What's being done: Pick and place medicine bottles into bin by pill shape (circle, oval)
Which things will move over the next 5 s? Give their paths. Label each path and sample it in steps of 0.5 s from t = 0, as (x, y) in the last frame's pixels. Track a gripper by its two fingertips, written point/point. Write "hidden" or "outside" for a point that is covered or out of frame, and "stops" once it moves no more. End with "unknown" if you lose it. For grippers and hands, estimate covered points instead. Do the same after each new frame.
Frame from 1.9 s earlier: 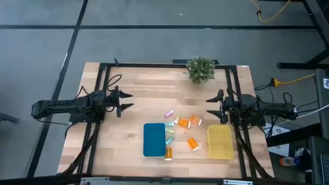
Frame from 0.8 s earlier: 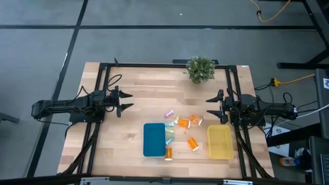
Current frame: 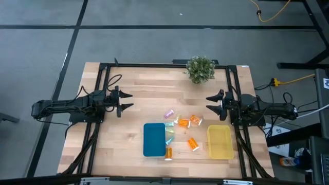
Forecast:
robot's left gripper: (133, 97)/(134, 104) (133, 97)/(134, 104) (133, 97)/(134, 104) (133, 97)/(134, 104) (133, 97)/(134, 104) (133, 97)/(134, 104) (133, 97)/(134, 104) (133, 95)/(134, 103) (133, 92)/(133, 97) (147, 85)/(150, 93) (165, 94)/(169, 100)
robot's right gripper: (206, 106)/(206, 99) (207, 107)/(206, 100) (199, 97)/(201, 90) (187, 95)/(190, 88) (185, 99)/(187, 92) (185, 95)/(188, 88) (183, 92)/(185, 85) (182, 95)/(184, 89) (181, 96)/(183, 90) (181, 97)/(184, 90) (185, 91)/(187, 84)

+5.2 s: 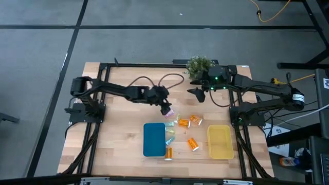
small purple vial: (169, 114) hidden hidden hidden hidden hidden hidden (156, 137) stops
robot's left gripper: (167, 98)/(170, 104) (168, 107)/(171, 113) (166, 108)/(169, 115) (167, 110)/(168, 113) (161, 109)/(161, 111) (161, 127)/(161, 130) (160, 126)/(160, 130) (159, 127)/(160, 132) (160, 122)/(161, 127) (158, 118)/(158, 123) (155, 113)/(155, 118)
robot's right gripper: (188, 91)/(190, 84) (193, 91)/(196, 84) (194, 92)/(197, 85) (194, 92)/(197, 85) (195, 92)/(197, 85) (195, 92)/(197, 84) (195, 92)/(197, 85) (195, 92)/(197, 85) (193, 98)/(196, 91) (189, 96)/(192, 89) (189, 95)/(192, 89)

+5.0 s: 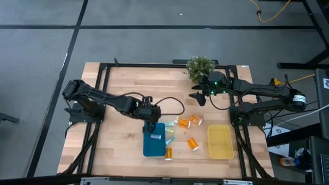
small yellow vial: (177, 119) (177, 119) (177, 119) (177, 119) (177, 119) (177, 119) (177, 119) (176, 118) (170, 115) (162, 118) (158, 130)
robot's left gripper: (155, 113)/(155, 118) (148, 110)/(148, 115) (146, 104)/(146, 109) (146, 103)/(147, 108) (147, 106)/(147, 111) (146, 107)/(146, 111) (144, 110)/(143, 115) (141, 110)/(140, 115) (137, 109)/(137, 114) (135, 115)/(133, 120) (134, 119)/(132, 123)
robot's right gripper: (189, 95)/(192, 89) (189, 96)/(192, 89) (186, 107)/(184, 99) (181, 118)/(179, 109) (180, 116)/(178, 108) (181, 119)/(178, 111) (180, 122)/(176, 115) (178, 120)/(177, 117) (174, 112)/(173, 109) (162, 124)/(161, 120) (160, 132)/(158, 128)

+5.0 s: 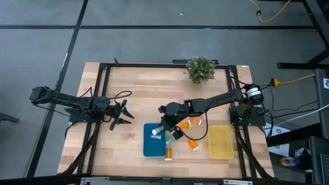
small purple vial: (156, 137) (155, 141) (155, 145) stops
robot's left gripper: (134, 119)/(132, 123) (135, 116)/(133, 121) (135, 116)/(133, 121) (136, 108)/(135, 113) (136, 110)/(135, 115) (135, 113)/(134, 118) stops
robot's right gripper: (160, 132)/(158, 128) (158, 126)/(155, 119) (164, 108)/(165, 100) (173, 113)/(173, 106) (176, 120)/(174, 113) (171, 122)/(169, 116) (169, 123)/(167, 115) (169, 126)/(166, 118) (169, 125)/(167, 117) (171, 116)/(171, 113) (162, 120)/(162, 115)

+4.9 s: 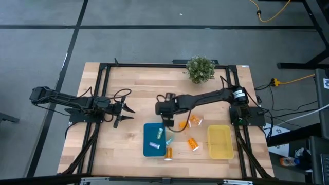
robot's right gripper: (164, 114)/(165, 109) (159, 129)/(158, 124) (158, 132)/(157, 125) (166, 131)/(168, 124) (190, 120)/(191, 114) (189, 132)/(190, 126) (172, 136)/(172, 130) (171, 133)/(172, 123) stops

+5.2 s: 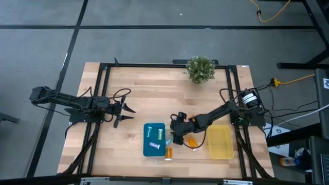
small pale green vial: (170, 131) (171, 129) (170, 115) (163, 125) (158, 132) (154, 135) (148, 139) stops
robot's right gripper: (171, 132)/(172, 124) (171, 129)/(172, 126) (171, 117)/(173, 114) (162, 125)/(163, 122) (160, 135)/(160, 131) (159, 136)/(159, 130) (160, 136)/(160, 130) (170, 141)/(170, 135) stops

